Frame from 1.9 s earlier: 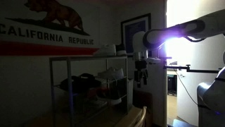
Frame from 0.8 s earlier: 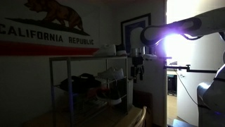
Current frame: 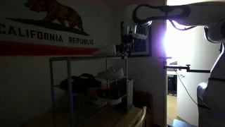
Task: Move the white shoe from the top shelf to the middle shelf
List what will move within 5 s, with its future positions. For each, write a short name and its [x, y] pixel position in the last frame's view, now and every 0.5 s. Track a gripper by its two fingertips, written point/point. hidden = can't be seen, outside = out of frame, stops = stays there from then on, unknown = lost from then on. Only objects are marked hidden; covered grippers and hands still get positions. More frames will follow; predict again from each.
white sneaker: [106, 51] [106, 51] [106, 51] [106, 51] [106, 51] [106, 51] [107, 51] [109, 50] [114, 47] [124, 42] [132, 45]
gripper: [129, 58]/[123, 59] [123, 48]/[116, 48] [119, 43]/[110, 43] [119, 42]/[110, 43] [118, 46]/[109, 46] [117, 49]/[111, 50] [115, 51]/[114, 51] [116, 50]/[115, 50] [121, 44]/[121, 44] [129, 38]/[129, 38] [143, 35]/[142, 35]

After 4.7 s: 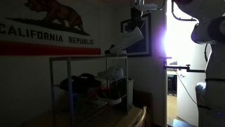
white sneaker: [128, 40] [135, 50] [142, 59] [133, 70] [126, 72] [122, 71] [118, 73] [113, 74] [109, 74] [108, 75] [108, 75]
gripper: [136, 35]/[135, 36] [147, 39]/[146, 39] [147, 55]/[146, 56] [141, 68]/[140, 68] [137, 66]/[136, 66] [131, 69]/[131, 69] [127, 72]/[127, 72] [122, 73]/[121, 73] [118, 72]/[117, 72] [118, 73]/[113, 72] [119, 71]/[110, 70]

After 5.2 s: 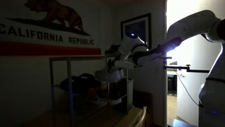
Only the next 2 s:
gripper: [119, 70]/[110, 69] [118, 66]/[109, 64] [125, 65]/[115, 64] [131, 60]/[121, 61] [133, 58]/[125, 59]

